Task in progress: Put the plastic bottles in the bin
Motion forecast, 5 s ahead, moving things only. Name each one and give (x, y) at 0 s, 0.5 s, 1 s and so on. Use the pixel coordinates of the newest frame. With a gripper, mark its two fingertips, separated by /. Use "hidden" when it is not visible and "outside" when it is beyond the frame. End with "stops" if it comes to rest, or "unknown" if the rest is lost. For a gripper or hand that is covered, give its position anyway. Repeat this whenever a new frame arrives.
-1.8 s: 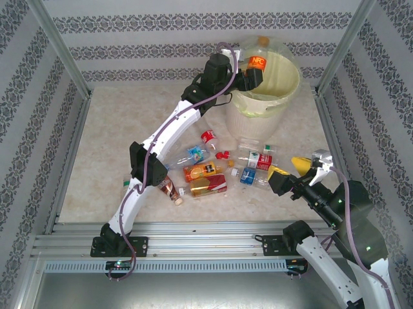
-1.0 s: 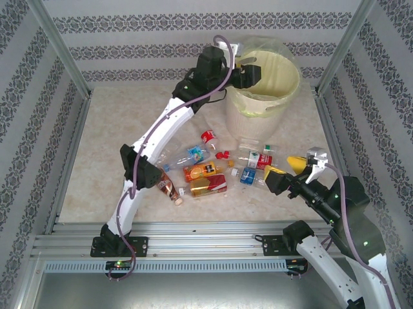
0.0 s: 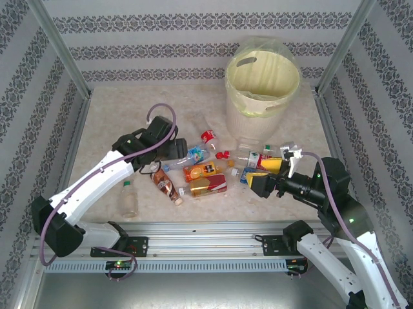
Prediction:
brown coffee bottle: (166, 185) (166, 185) (166, 187) (171, 181) (176, 175) (184, 163) (190, 153) (193, 150) (206, 140) (235, 115) (260, 89)
robot's left gripper: (161, 150)/(182, 148) (145, 177)/(166, 171) (148, 185)/(167, 177) (154, 184)/(166, 177) (161, 171)/(171, 166) (175, 151)/(183, 145) (183, 145)/(189, 140) (183, 147)/(193, 138) (187, 132)/(197, 127) (192, 116)/(200, 121) (191, 114)/(198, 123)
robot's right gripper: (247, 174)/(260, 163) (242, 173)/(256, 164) (241, 172)/(255, 164) (239, 173)/(253, 165) (227, 170)/(241, 168) (202, 175)/(213, 175) (192, 170)/(201, 170) (194, 169)/(200, 169) (210, 163)/(216, 162) (238, 138)/(245, 137) (260, 112)/(268, 112)

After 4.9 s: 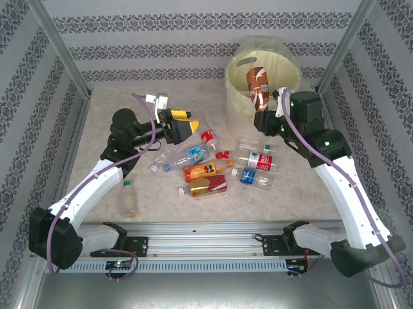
brown coffee bottle: (259, 92) (266, 78) (274, 64) hidden hidden hidden hidden hidden hidden hidden hidden
robot's left gripper: (191, 114)/(198, 123) (190, 113)/(197, 123) (190, 114)/(197, 124) (190, 114)/(197, 125) (190, 115)/(197, 125) (189, 115)/(197, 126) (183, 119)/(196, 128) (152, 136)/(174, 137) (124, 172)/(149, 169) (118, 193)/(141, 188) (121, 199)/(144, 195)
robot's right gripper: (257, 116)/(265, 116) (264, 98)/(273, 98) (270, 85)/(277, 87) (264, 86)/(271, 87) (260, 86)/(272, 89) (262, 80)/(278, 83) (258, 96)/(276, 97) (239, 130)/(258, 126) (228, 145)/(244, 139) (229, 148)/(244, 142) (230, 150)/(245, 143)

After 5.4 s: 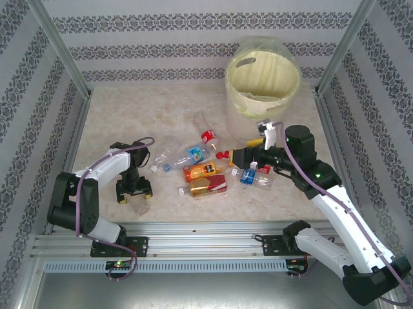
clear bottle with green neck band: (134, 196) (143, 182) (180, 153) (213, 136) (228, 139) (232, 143) (236, 141) (248, 124) (266, 88) (276, 71) (273, 80)
robot's left gripper: (127, 202)/(145, 198) (138, 188)/(150, 184) (169, 147)/(179, 146) (210, 139)/(217, 143) (223, 143)/(228, 149) (226, 147)/(231, 153) (223, 143)/(233, 156) (215, 133)/(225, 150) (211, 128)/(221, 148) (205, 124)/(218, 143) (203, 124)/(217, 143)
robot's right gripper: (230, 152)/(246, 145) (228, 150)/(244, 145) (224, 142)/(237, 144) (222, 129)/(235, 132) (231, 123)/(243, 126) (227, 126)/(235, 127) (230, 126)/(236, 126) (244, 108)/(252, 107) (266, 71)/(275, 71) (276, 49)/(286, 51) (274, 65)/(282, 67)

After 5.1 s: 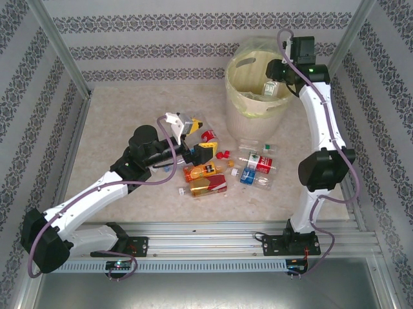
blue-label water bottle with white cap: (253, 178) (253, 178) (253, 178) (253, 178) (253, 178) (253, 178) (252, 180) (250, 183) (248, 185) (247, 185) (244, 176)
robot's left gripper: (203, 125)/(217, 144) (204, 128)/(218, 146) (205, 132)/(218, 153) (204, 143)/(213, 165) (207, 147)/(215, 170) (207, 145)/(218, 167) stops
robot's right gripper: (272, 70)/(280, 71) (267, 70)/(284, 74) (269, 80)/(289, 83) (257, 136)/(275, 140) (251, 160)/(271, 167) (244, 168)/(265, 172) (239, 179)/(260, 176) (243, 184)/(261, 181) (239, 187)/(257, 183) (239, 189)/(255, 185) (240, 184)/(253, 181)

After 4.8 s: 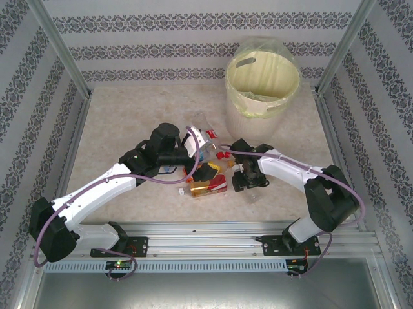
blue-label water bottle with white cap: (247, 184) (240, 164) (239, 126) (253, 87) (265, 74) (267, 80) (265, 89) stops
robot's left gripper: (209, 147)/(219, 168) (207, 140)/(219, 161) (201, 132)/(215, 151) (195, 124)/(209, 142) (193, 122)/(207, 140) (194, 124)/(208, 143) (194, 125)/(208, 145) (202, 131)/(213, 153) (203, 133)/(215, 153) (206, 138)/(218, 158) (206, 138)/(218, 157)
robot's right gripper: (240, 188)/(253, 185) (237, 168)/(250, 166) (230, 137)/(243, 133) (248, 88)/(261, 88) (265, 64)/(279, 67) (262, 83)/(277, 86) (263, 78)/(284, 82) (268, 110)/(290, 112) (258, 145)/(279, 151) (250, 152)/(271, 157) (248, 157)/(269, 159)

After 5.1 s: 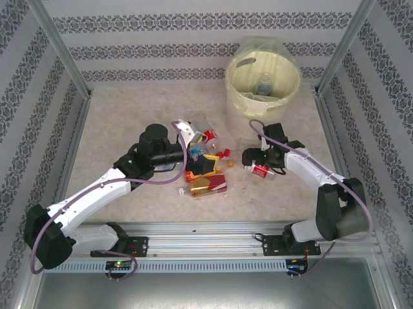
red-and-white-label water bottle with red cap: (250, 165) (247, 169) (245, 171) (241, 159) (242, 127) (244, 95) (258, 67) (259, 65) (252, 79) (248, 83) (246, 82)
robot's left gripper: (206, 138)/(218, 158) (207, 138)/(219, 158) (206, 138)/(219, 158) (204, 135)/(218, 153) (199, 130)/(214, 148) (195, 125)/(209, 143) (193, 123)/(207, 141) (192, 123)/(208, 141) (192, 124)/(208, 142) (191, 127)/(208, 146) (184, 126)/(203, 143)
robot's right gripper: (247, 160)/(268, 161) (238, 174)/(257, 171) (239, 177)/(252, 173) (236, 167)/(248, 164) (232, 143)/(244, 139) (238, 101)/(251, 98) (254, 63)/(268, 62) (252, 73)/(266, 74) (246, 77)/(266, 78) (249, 85)/(270, 85) (239, 130)/(259, 129)

